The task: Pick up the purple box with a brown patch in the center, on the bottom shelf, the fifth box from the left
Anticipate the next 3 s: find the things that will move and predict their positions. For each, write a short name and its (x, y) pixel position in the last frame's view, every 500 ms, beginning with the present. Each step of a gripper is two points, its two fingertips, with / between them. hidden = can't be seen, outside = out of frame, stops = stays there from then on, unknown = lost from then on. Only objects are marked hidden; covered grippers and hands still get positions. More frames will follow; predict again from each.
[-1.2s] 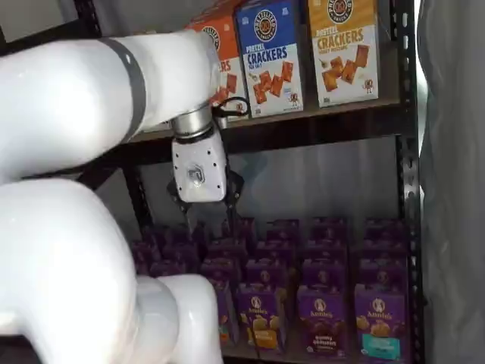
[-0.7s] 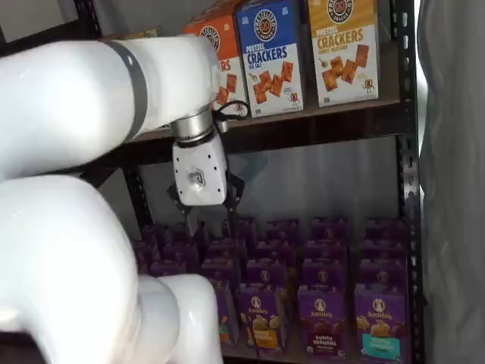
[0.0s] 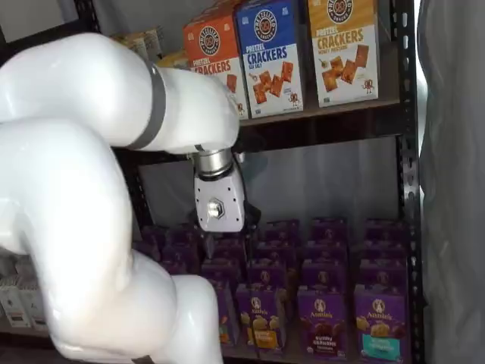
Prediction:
gripper: (214, 252)/(249, 252) (229, 270)/(263, 271) (244, 293)/(277, 294) (256, 310)/(287, 311) (268, 316)/(299, 316) (278, 311)/(307, 312) (283, 298)/(312, 299)

